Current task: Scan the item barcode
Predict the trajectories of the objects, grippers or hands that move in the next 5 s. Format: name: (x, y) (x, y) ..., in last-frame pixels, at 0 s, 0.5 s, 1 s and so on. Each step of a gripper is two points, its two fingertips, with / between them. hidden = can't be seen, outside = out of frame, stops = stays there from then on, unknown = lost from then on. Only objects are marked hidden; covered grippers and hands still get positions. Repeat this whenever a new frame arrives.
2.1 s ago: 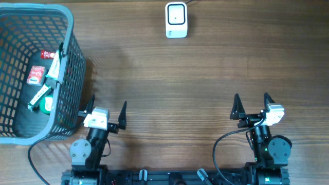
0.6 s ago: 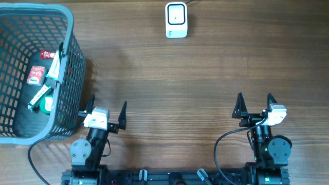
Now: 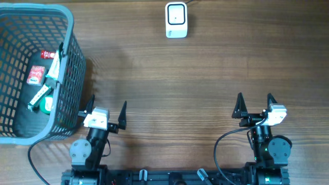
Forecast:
green-lidded jar: (48, 104) (48, 104) hidden (48, 104) (48, 104) hidden (83, 80) (160, 60) (187, 89) stops
green 3M gloves pack: (60, 85) (60, 85) hidden (60, 85) (60, 85) (57, 85) (51, 87) (49, 90) stops
robot's left gripper: (96, 96)/(124, 102) (98, 90)/(127, 102) (34, 62)/(66, 44) (16, 110)/(13, 79) (48, 122)/(51, 98) (58, 119)/(61, 105) (11, 64)/(12, 40) (151, 63)/(167, 56) (181, 88)/(195, 85) (174, 83)/(201, 73) (10, 79)/(24, 42)

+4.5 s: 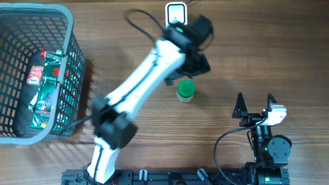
green 3M gloves pack: (49, 90) (49, 90) (49, 89) (47, 84) (40, 72) (32, 58) (62, 63) (115, 72) (155, 87) (159, 98) (158, 100)
robot's left gripper: (174, 83)/(201, 73) (10, 79)/(24, 42) (8, 67)/(32, 48) (43, 90)/(63, 79) (38, 67)/(38, 67) (14, 60)/(14, 59) (70, 67)/(70, 67) (112, 69)/(112, 69) (158, 87)/(158, 87) (120, 49)/(145, 32) outside

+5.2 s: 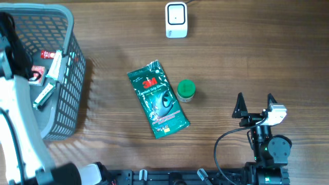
slim green and white pack: (44, 96) (44, 96) (44, 96) (46, 97) (42, 88) (26, 66) (62, 73) (111, 87) (160, 100) stops
robot's left gripper: outside (17, 87)/(47, 81) (34, 88)/(58, 94) (48, 94)/(55, 94) (51, 100)/(60, 96) (38, 74)/(42, 72) (102, 68)/(106, 67) (155, 97)/(161, 98) (70, 39)/(110, 39) (17, 75)/(21, 45) (54, 85)/(59, 62)

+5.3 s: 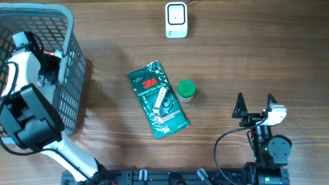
light teal wipes packet: (57, 66) (7, 58) (34, 117) (34, 116) (31, 112) (34, 87) (93, 24) (213, 61) (223, 77) (233, 94) (233, 94)
robot's left gripper: (61, 75)/(61, 74) outside (3, 92)/(3, 58) (34, 120)/(43, 104) (40, 123)/(43, 120) (26, 92)/(26, 92) (96, 23)/(96, 23) (222, 60)/(222, 60) (220, 81)/(235, 86) (112, 5)/(147, 1) (28, 83)/(34, 57)

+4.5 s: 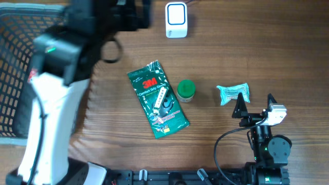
small pink-red tissue pack: (37, 76) hidden hidden hidden hidden (157, 61) (169, 71) (184, 84) (199, 97) (202, 99) (202, 99)
robot's left gripper: (112, 5)/(147, 1) (28, 83)/(34, 57) (39, 89)/(40, 67) (39, 86)/(40, 69) (22, 71)/(22, 71) (113, 56)/(113, 56) (207, 90)/(207, 91) (193, 70)/(209, 75) outside/(8, 49) (23, 80)/(36, 56) (45, 68)/(61, 50)

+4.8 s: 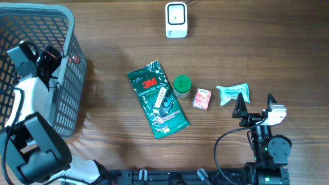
red stick sachet: (60, 57) (60, 58) (60, 59) (54, 63) (58, 68) (60, 70) (50, 58) (32, 37) (119, 64) (173, 75) (175, 62)
robot's left gripper: (42, 72)/(57, 53) (36, 57)/(52, 38) (48, 66)/(63, 50) (53, 71)/(57, 68) (52, 66)/(52, 66) (38, 69)/(54, 53) (56, 71)/(56, 71) (28, 32)/(28, 32) (158, 80)/(158, 80) (178, 83)/(178, 83) (181, 85)/(181, 85)

